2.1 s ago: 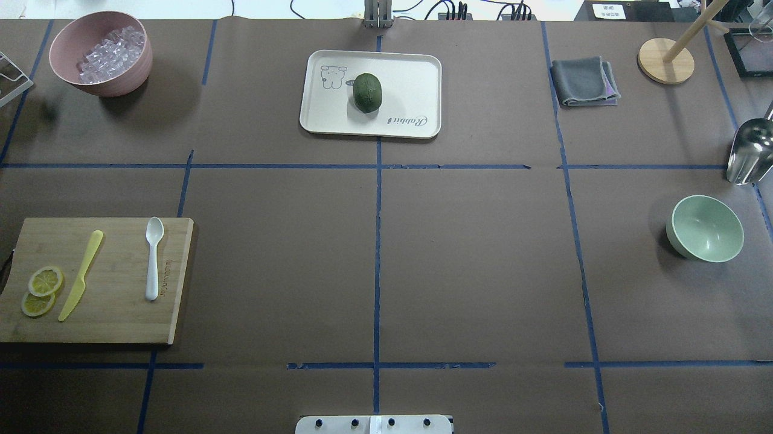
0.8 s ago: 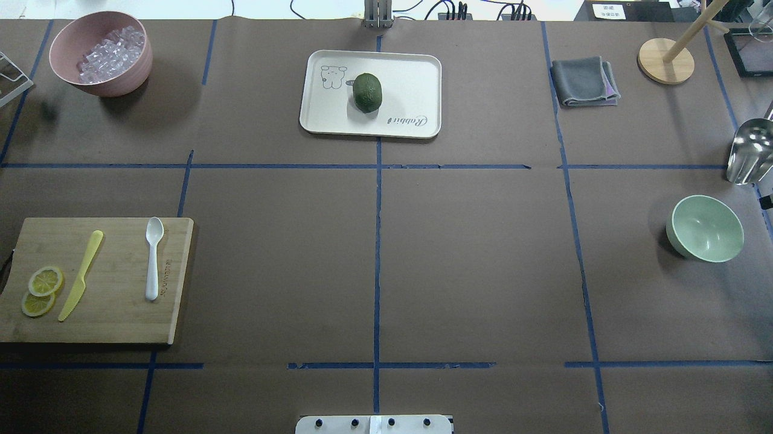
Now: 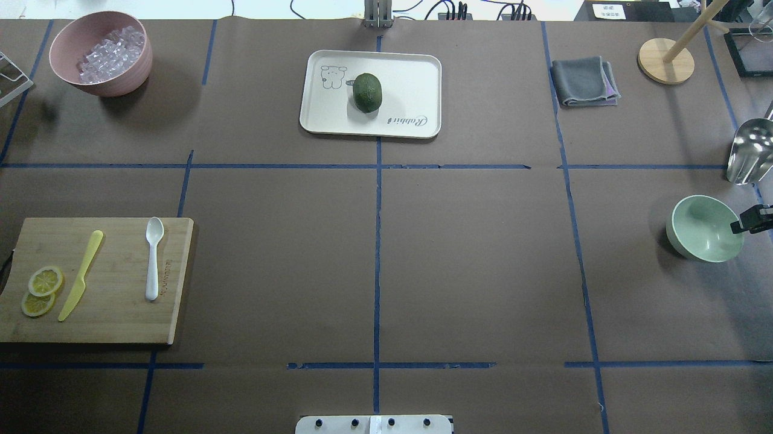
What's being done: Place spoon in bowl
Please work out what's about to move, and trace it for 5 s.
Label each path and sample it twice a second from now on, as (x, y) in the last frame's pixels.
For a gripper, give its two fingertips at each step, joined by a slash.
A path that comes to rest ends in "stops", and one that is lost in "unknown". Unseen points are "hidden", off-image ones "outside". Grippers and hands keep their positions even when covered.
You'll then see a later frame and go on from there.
green bowl: (704, 229) (705, 230) (696, 222) (646, 191) (548, 199) (445, 211) (373, 221) (370, 226) stops
robot's right gripper: (731, 228)/(752, 227) (736, 228)/(738, 228) (726, 218)/(727, 218) (679, 191)/(680, 191) (546, 190)/(548, 190) (435, 222)/(437, 222) (407, 229)/(409, 229) (400, 234)/(404, 235) (397, 205)/(428, 216) (487, 158)/(533, 168) (662, 142)/(707, 137)

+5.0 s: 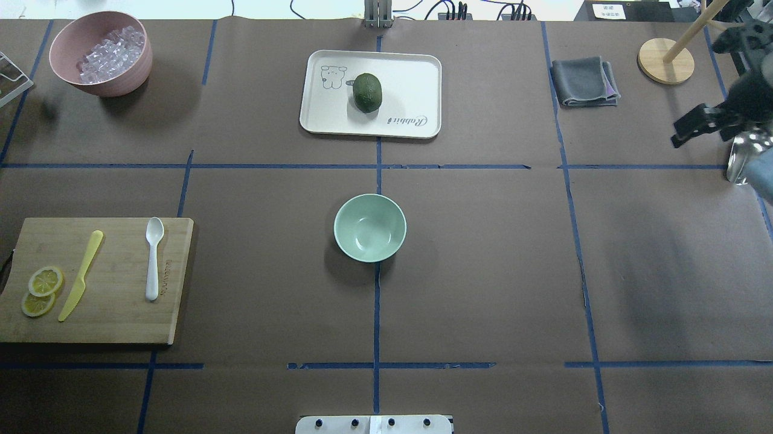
robot's left gripper: outside outside outside outside/(36, 176) (45, 195)/(91, 195) (101, 235)/(148, 234) (119, 252)/(164, 252) (135, 254)/(167, 255) (146, 258)/(169, 258) (149, 259)/(163, 260) (150, 260)/(159, 260)
robot's right gripper: (673, 143)/(719, 137) outside outside stops

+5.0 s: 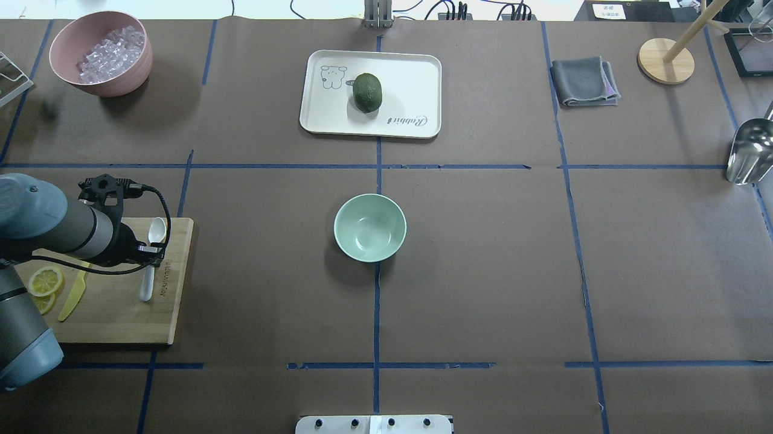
white spoon: (152, 257) (195, 241) (229, 230) (324, 234) (370, 236) (369, 242) stops
robot's left gripper: (150, 260)/(159, 260) (170, 250)/(178, 250) (254, 239)/(261, 241) (337, 246)/(345, 249) (370, 237)/(377, 240) (360, 234)/(383, 242) (337, 220)/(379, 235) (255, 209)/(300, 223) (139, 185)/(184, 199) outside/(23, 174) outside

